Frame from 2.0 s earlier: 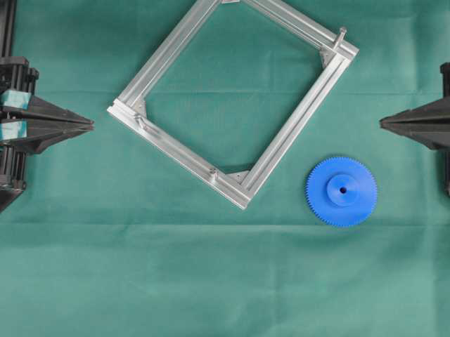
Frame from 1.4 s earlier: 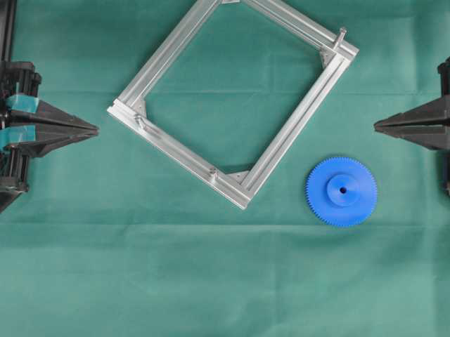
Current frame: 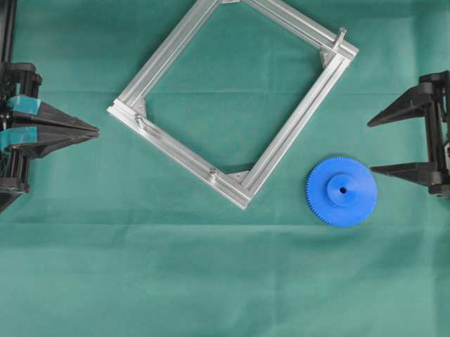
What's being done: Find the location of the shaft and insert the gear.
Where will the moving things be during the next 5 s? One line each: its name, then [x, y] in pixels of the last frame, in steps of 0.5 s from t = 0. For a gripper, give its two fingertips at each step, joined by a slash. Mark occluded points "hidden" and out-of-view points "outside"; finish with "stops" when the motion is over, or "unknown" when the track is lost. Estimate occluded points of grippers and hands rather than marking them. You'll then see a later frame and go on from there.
robot's right gripper: [355, 198]/[353, 147] [354, 210]/[354, 160] [339, 221]/[341, 175] [333, 227]/[339, 184] [328, 232]/[335, 190] [326, 237]/[332, 195] [324, 240]/[331, 200] [325, 238]/[331, 203] [325, 239]/[330, 206] [328, 242]/[333, 207] [327, 239]/[332, 202]

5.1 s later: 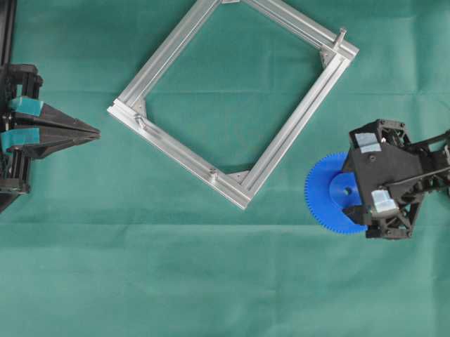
blue plastic gear: [345, 192] [335, 188] [299, 182] [262, 175] [238, 172] [225, 171] [223, 171] [221, 171] [217, 171] stops
robot's right gripper: [328, 238]/[332, 200] [324, 236]/[328, 197] [289, 228]/[293, 188] [247, 217]/[253, 178] [219, 214]/[228, 176] [204, 213]/[215, 176] [202, 211]/[214, 176] [200, 211]/[212, 176] [188, 214]/[199, 178] [186, 212]/[197, 176] [191, 212]/[202, 177]

